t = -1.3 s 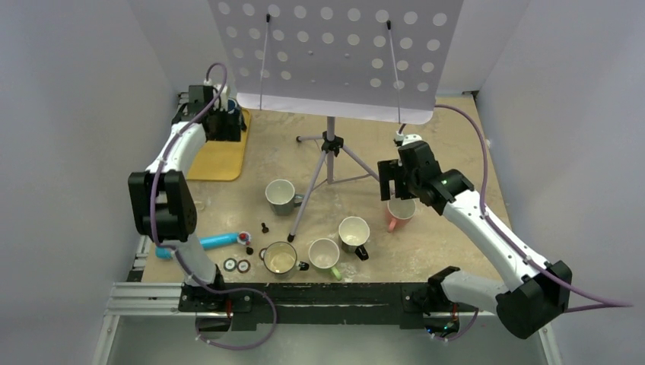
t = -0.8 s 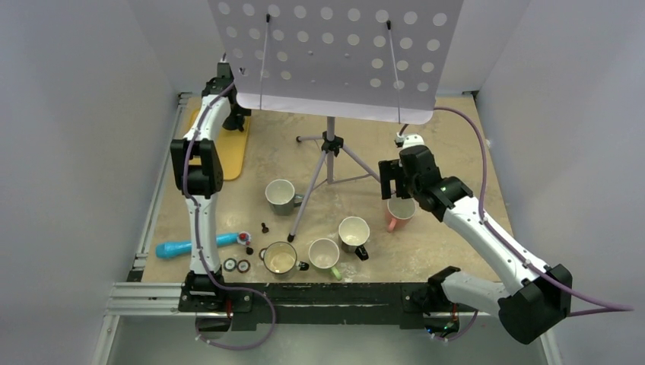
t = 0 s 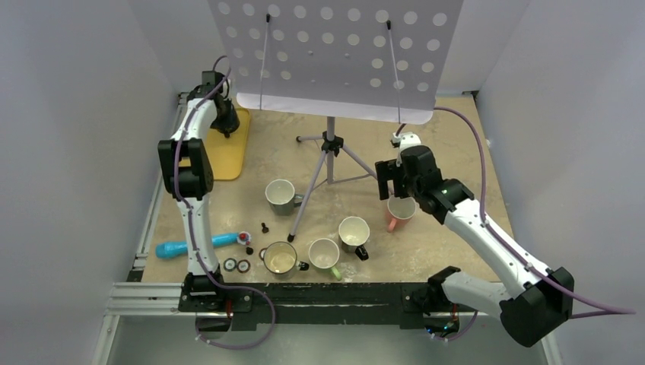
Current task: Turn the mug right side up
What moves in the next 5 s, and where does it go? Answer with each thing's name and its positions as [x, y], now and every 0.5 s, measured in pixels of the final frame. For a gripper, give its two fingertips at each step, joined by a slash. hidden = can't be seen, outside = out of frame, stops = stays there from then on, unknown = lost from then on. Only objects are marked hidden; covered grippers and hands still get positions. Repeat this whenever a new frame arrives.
dark blue mug: [227, 118] [209, 138] [236, 161] [250, 178] [292, 191] [350, 203] [389, 236] [390, 256] [383, 250] stops
robot's left gripper: [223, 129]/[227, 129] [208, 149]/[210, 149] [228, 177]/[230, 177] [243, 202]/[245, 203] [249, 207]/[252, 207] [215, 192]/[243, 198] [207, 183]/[236, 189] [202, 182]/[232, 188] [201, 179]/[231, 186] [193, 170]/[223, 171] [192, 168]/[222, 165]
robot's right gripper: [381, 185]/[411, 178] [373, 185]/[401, 174] [347, 193]/[362, 180] [275, 210]/[283, 194] [259, 196]/[259, 195] [326, 203]/[328, 202] [386, 248]/[387, 247] [374, 264]/[378, 262] [368, 232]/[391, 225] [421, 163]/[449, 172] [438, 171]/[466, 182]

